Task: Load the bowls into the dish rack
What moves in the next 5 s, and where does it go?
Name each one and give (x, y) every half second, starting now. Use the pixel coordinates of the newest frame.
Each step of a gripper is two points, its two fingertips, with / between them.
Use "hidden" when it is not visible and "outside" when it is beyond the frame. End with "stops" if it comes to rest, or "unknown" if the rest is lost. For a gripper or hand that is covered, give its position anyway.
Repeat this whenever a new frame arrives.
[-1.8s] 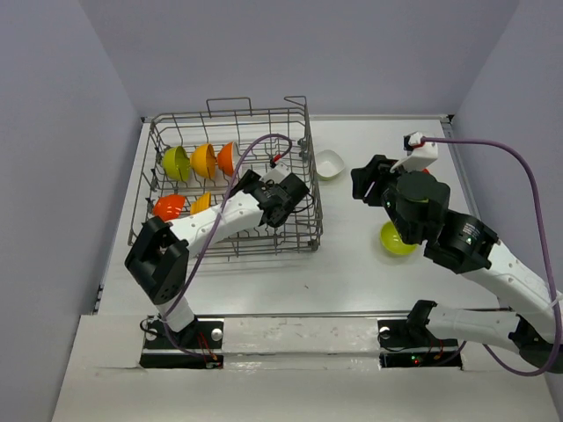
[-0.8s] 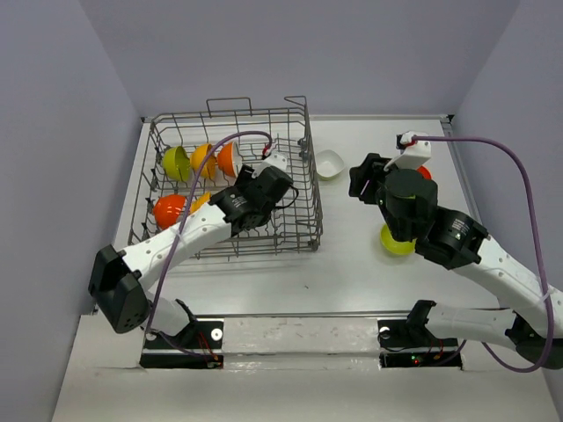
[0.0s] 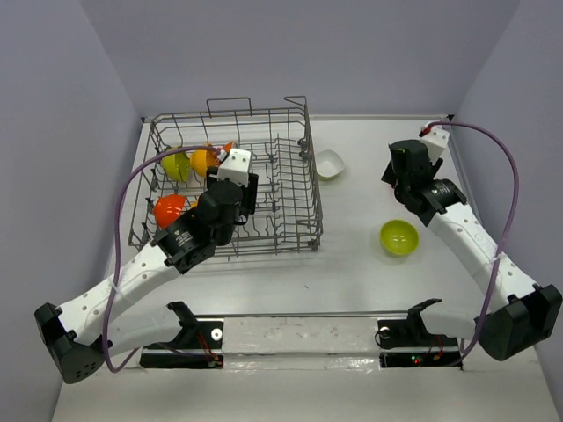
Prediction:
lime green bowl: (399, 237) (399, 237) (399, 237) (399, 237) (399, 237) (399, 237) (399, 237) (399, 237) (393, 234) (389, 223) (388, 224)
robot's left gripper: (229, 182)/(250, 186) (231, 180)/(253, 184) (234, 182)/(256, 186) (235, 182)/(256, 187) (236, 182)/(257, 187) (236, 182)/(257, 187) (236, 182)/(257, 187) (237, 182)/(258, 187) (238, 182)/(259, 188) stops
robot's right gripper: (395, 170)/(414, 178) (399, 188)/(415, 198) (405, 198)/(420, 209) (410, 213)/(425, 226) (412, 220)/(427, 234) (412, 225)/(427, 239) (408, 230)/(421, 243) (407, 234)/(419, 245) (410, 237)/(412, 239) (404, 234)/(404, 235) (403, 232)/(405, 235)

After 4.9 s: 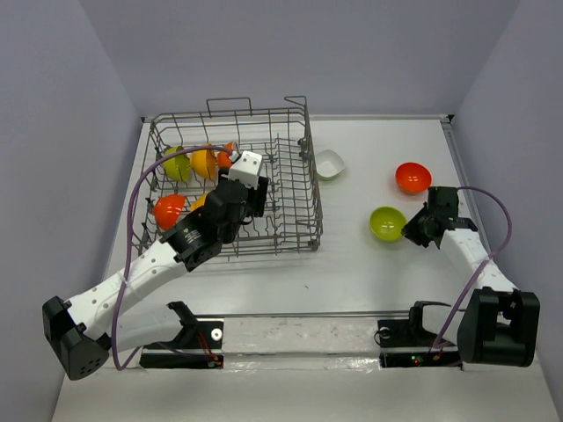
lime green bowl: (388, 224) (388, 224) (388, 224) (390, 202) (392, 141) (383, 121) (376, 128) (374, 138) (375, 139) (379, 138) (379, 133)
robot's left gripper: (242, 184)/(262, 189) (243, 184)/(264, 190) (248, 185)/(268, 192) (276, 163)/(296, 175) (325, 148)/(342, 169) (370, 165)/(376, 188) (391, 177)/(391, 199) (391, 174)/(391, 194) (390, 173)/(390, 193) (387, 171)/(385, 188) (385, 161)/(384, 178)
robot's right gripper: (403, 232)/(405, 235) (402, 234)/(404, 236) (403, 233)/(403, 234) (405, 209)/(405, 209) (407, 151)/(407, 151) (401, 128)/(401, 128) (395, 132)/(395, 132) (394, 142)/(394, 142) (399, 140)/(399, 140) stops

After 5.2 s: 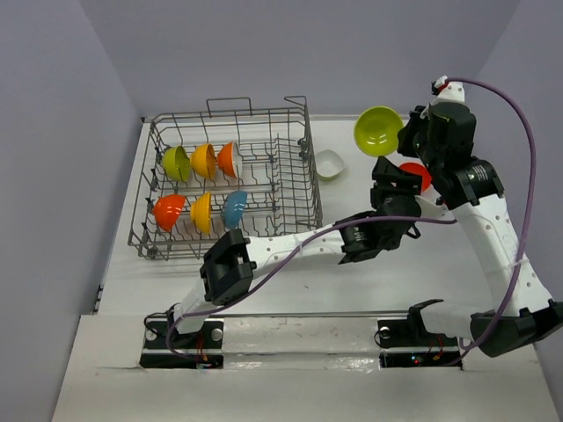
lime green bowl: (379, 131) (380, 126) (382, 120) (384, 118) (384, 113) (380, 112) (377, 112) stops
robot's left gripper: (382, 157)/(382, 174) (381, 142)/(383, 159) (382, 139)/(382, 156) (382, 137)/(383, 154) (381, 132)/(381, 148) (371, 131)/(371, 147) (366, 127)/(366, 142) (365, 128)/(365, 135) (362, 126)/(362, 128) stops
robot's right gripper: (401, 131)/(401, 131) (402, 120)/(402, 120) (401, 119)/(401, 119) (403, 117)/(403, 117) (403, 113)/(403, 113) stops

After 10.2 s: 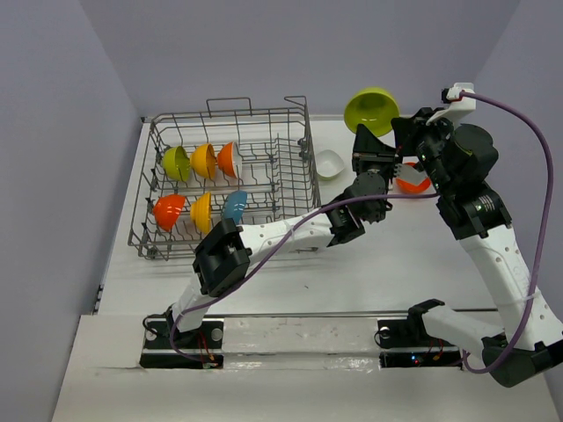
lime green bowl: (371, 112) (371, 112) (373, 112) (374, 111) (358, 106) (333, 98) (304, 87) (267, 81) (259, 103) (271, 108) (278, 119)
robot's left gripper: (359, 125)/(359, 127) (358, 126)/(359, 128) (358, 125)/(358, 127) (358, 119)/(359, 128) (334, 111)/(334, 111) (329, 113)/(329, 113) (317, 103)/(317, 103) (262, 92)/(262, 92) (272, 126)/(272, 126) (276, 112)/(276, 112) (281, 122)/(281, 122)
robot's right gripper: (397, 117)/(397, 117) (397, 118)/(397, 118) (397, 119)/(397, 119) (400, 119)/(400, 119) (407, 119)/(407, 119) (413, 118)/(413, 118) (436, 117)/(436, 117) (444, 122)/(444, 122) (436, 132)/(436, 132) (434, 135)/(434, 135) (430, 135)/(430, 135)

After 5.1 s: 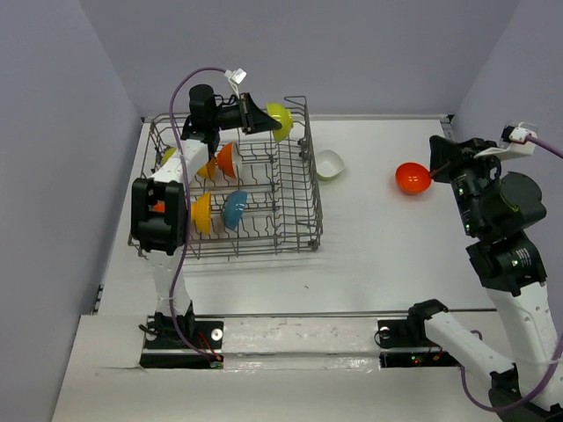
lime green bowl: (280, 122) (282, 129) (284, 134) (286, 138) (287, 139) (290, 142) (293, 145) (294, 150) stops
robot's left gripper: (281, 124)/(281, 124) (284, 130)/(284, 130) (287, 137)/(287, 137) (290, 139)/(290, 139) (292, 141)/(292, 141) (293, 143)/(293, 143) (297, 147)/(297, 147) (297, 151)/(297, 151) stops
robot's right gripper: (430, 135)/(430, 135) (382, 128)/(382, 128) (339, 146)/(343, 146) (316, 160)/(325, 160) (313, 168)/(323, 168) (308, 178)/(318, 177) (307, 182)/(317, 181) stops

